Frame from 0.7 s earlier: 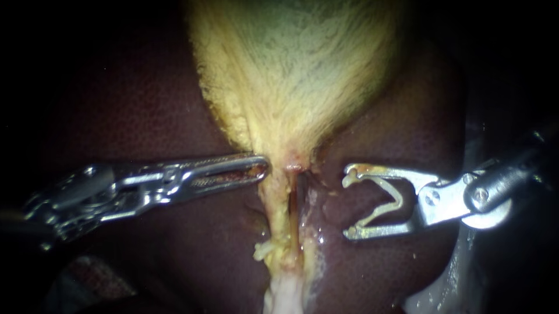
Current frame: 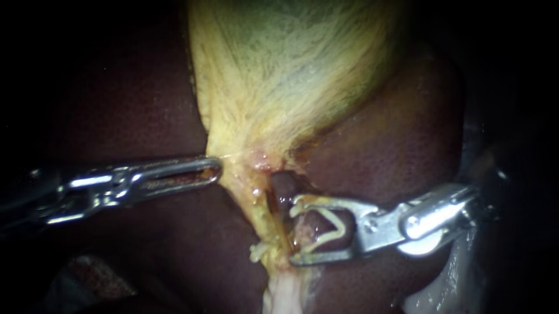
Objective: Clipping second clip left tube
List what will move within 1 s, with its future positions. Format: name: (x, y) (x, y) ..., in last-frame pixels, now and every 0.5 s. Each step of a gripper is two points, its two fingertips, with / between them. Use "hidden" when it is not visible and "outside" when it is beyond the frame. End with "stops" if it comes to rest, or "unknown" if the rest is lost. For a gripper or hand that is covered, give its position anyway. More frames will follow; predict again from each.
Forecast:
white surgical clip: (318, 228) (285, 233) (286, 230)
left gripper: (221, 167)/(220, 172) (218, 174)/(218, 180) (220, 179)/(219, 184)
right gripper: (293, 201)/(290, 261) (261, 207)/(259, 263) (264, 207)/(262, 257)

